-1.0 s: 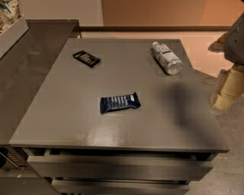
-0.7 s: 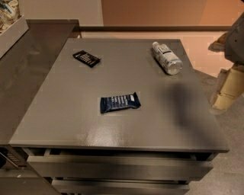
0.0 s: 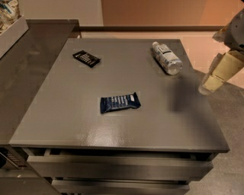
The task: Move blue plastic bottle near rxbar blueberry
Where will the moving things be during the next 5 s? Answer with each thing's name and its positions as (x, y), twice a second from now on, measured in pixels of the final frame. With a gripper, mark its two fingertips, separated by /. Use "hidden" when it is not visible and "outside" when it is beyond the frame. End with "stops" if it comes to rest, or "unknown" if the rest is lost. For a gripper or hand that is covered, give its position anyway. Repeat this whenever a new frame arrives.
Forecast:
clear plastic bottle with white cap: (167, 59) (167, 59) (167, 59) (167, 59) (167, 59) (167, 59) (166, 59) (165, 59) (163, 59) (157, 60) (147, 65)
robot gripper: (203, 91)/(214, 37) (189, 80)/(211, 38) (173, 73)/(205, 39) (163, 70)/(200, 44) (156, 70)/(196, 52) (154, 69)/(194, 56) (155, 68)/(190, 57) (157, 67)/(184, 58) (160, 65)/(178, 58) (158, 67)/(169, 58) (155, 74)/(160, 61)

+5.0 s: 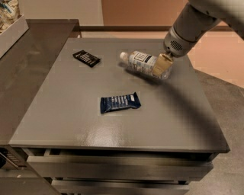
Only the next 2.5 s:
clear plastic bottle with white cap: (147, 65) (135, 75) (128, 85) (128, 87) (129, 86) (130, 85)
robot gripper: (155, 74)/(160, 61) (149, 84)/(151, 69) (146, 94)/(146, 76) (146, 96)/(145, 77) (148, 101)/(147, 70) (151, 107)/(148, 62)

